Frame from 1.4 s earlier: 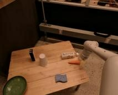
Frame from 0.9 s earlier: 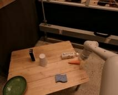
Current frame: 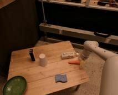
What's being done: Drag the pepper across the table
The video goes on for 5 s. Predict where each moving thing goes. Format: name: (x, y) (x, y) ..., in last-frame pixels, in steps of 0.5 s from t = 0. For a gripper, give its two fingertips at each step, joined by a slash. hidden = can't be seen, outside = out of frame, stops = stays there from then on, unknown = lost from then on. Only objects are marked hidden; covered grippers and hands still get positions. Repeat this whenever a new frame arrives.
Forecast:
robot's right gripper: (79, 66)/(78, 57) (79, 66)/(78, 57) (79, 66)/(78, 57) (79, 66)/(78, 57) (79, 66)/(78, 57) (82, 64)/(80, 54) (82, 64)/(79, 53) (80, 66)/(78, 55) (80, 67)/(78, 56) (80, 68)/(78, 57) (79, 68)/(77, 57)

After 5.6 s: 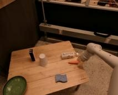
orange carrot-shaped pepper: (75, 62) (74, 63) (72, 65) (69, 67) (66, 68) (62, 69) (59, 71) (56, 71) (56, 65) (55, 60) (53, 58)
robot's right gripper: (78, 65)/(76, 59) (77, 63)/(76, 61) (75, 64)/(75, 61) (72, 66)/(71, 63) (68, 67)/(67, 64) (64, 67)/(63, 65) (62, 68)/(61, 66) (58, 69)/(57, 66) (59, 63)/(57, 61) (57, 58)/(56, 56) (55, 56)/(54, 54)

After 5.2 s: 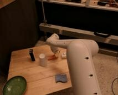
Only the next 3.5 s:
orange carrot-shaped pepper: (53, 57) (53, 53) (53, 52) (54, 52) (55, 53) (56, 55) (56, 55) (56, 56)
robot's right gripper: (55, 56)/(54, 54) (55, 52)/(54, 51) (55, 50)/(54, 48) (56, 50)/(55, 49) (58, 52)/(56, 50) (58, 53)/(57, 52) (58, 55)/(57, 53) (58, 55)/(57, 53)

